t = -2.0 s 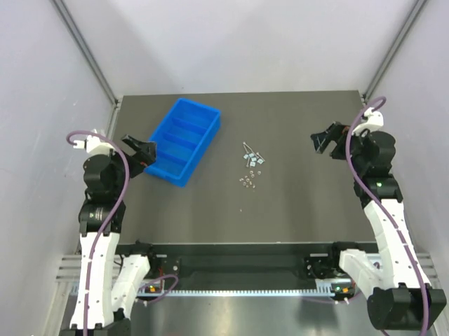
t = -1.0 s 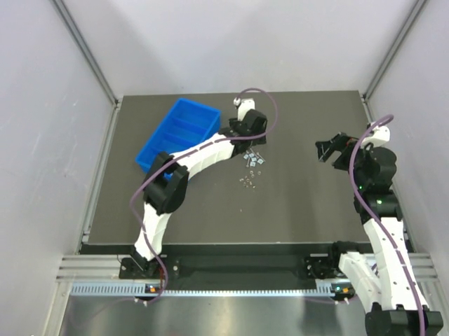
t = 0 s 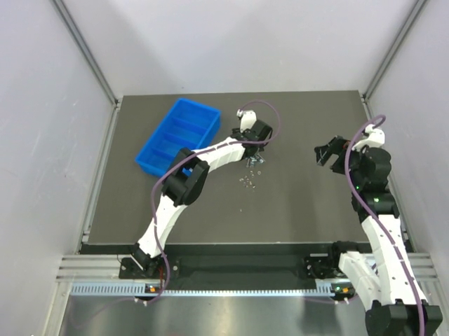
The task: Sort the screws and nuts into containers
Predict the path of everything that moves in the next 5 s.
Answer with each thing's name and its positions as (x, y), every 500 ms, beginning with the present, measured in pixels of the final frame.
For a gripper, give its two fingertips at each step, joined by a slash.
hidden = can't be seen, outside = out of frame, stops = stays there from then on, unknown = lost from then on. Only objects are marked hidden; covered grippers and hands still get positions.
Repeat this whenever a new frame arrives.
robot's left gripper: (240, 147)/(254, 145) (243, 145)/(248, 144) (242, 143)/(253, 143) (242, 142)/(253, 143) (246, 140)/(254, 142) (251, 141)/(252, 141) (249, 138)/(250, 138) (197, 102)/(197, 102) (189, 119)/(200, 112) (227, 125)/(245, 122) (235, 152)/(249, 152)
robot's right gripper: (317, 147)/(340, 153) (316, 149)/(338, 155) (315, 149)/(338, 155) (315, 150)/(338, 156) (315, 150)/(337, 156) (315, 150)/(337, 156) (314, 150)/(337, 157) (313, 151)/(336, 158) (313, 152)/(336, 159) (314, 154)/(337, 161) (314, 156)/(337, 163)

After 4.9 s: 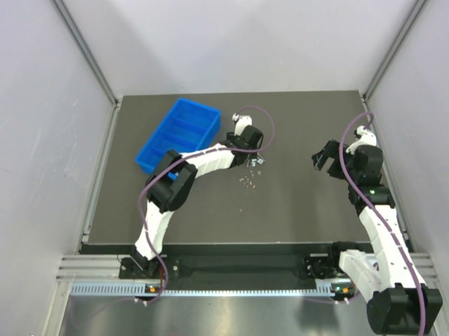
robot's left gripper: (236, 152)/(250, 151) (238, 148)/(249, 147) (243, 149)/(243, 149) (231, 129)/(232, 129) (200, 103)/(201, 103) (195, 115)/(207, 107) (240, 142)/(255, 141) (239, 163)/(250, 164) (241, 165)/(248, 165) (246, 162)/(246, 163) (242, 152)/(242, 152)

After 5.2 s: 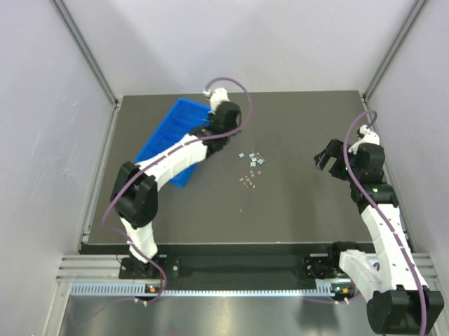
long silver screw: (260, 156) (260, 156) (260, 156) hidden hidden hidden hidden hidden hidden hidden (199, 125)
robot's left gripper: (230, 124)/(230, 124) (201, 111)/(201, 111) (201, 111)/(215, 104) (256, 150)/(274, 150) (257, 153)/(271, 154) (257, 156)/(269, 156) (263, 154)/(263, 154) (257, 143)/(257, 143) (199, 94)/(199, 94) (195, 113)/(202, 107) (226, 113)/(240, 108)

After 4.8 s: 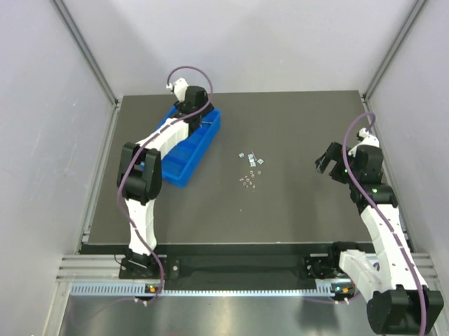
robot's left gripper: (196, 113)/(208, 105) (253, 138)/(266, 136) (251, 153)/(263, 153) (252, 151)/(264, 151) (253, 153)/(262, 153) (252, 155)/(256, 155) (253, 153)/(253, 153) (211, 95)/(212, 94) (199, 110)/(202, 108) (208, 106)/(225, 100) (237, 152)/(253, 149)

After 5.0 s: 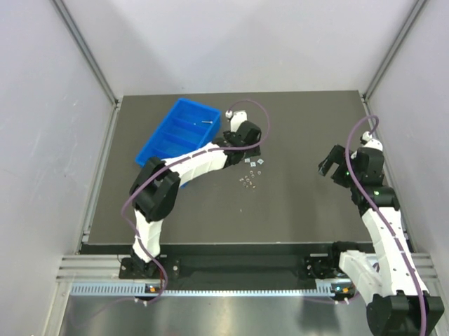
robot's left gripper: (238, 151)/(254, 149) (235, 153)/(247, 150) (233, 157)/(244, 154) (237, 154)/(241, 154) (228, 128)/(232, 127) (185, 117)/(188, 115) (178, 130)/(190, 123) (228, 133)/(244, 129) (240, 155)/(254, 154) (242, 156)/(254, 155) (246, 155)/(249, 155)

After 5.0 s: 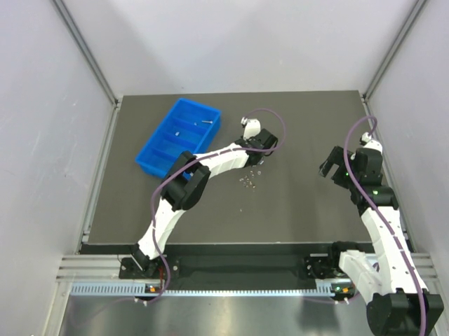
robot's left gripper: (246, 155)/(249, 155) (219, 121)/(222, 120) (180, 121)/(183, 119) (174, 128)/(184, 123) (226, 134)/(242, 131) (237, 155)/(251, 156) (240, 158)/(252, 159) (243, 159)/(247, 160) (230, 142)/(234, 142) (180, 114)/(184, 112) (179, 129)/(189, 124)

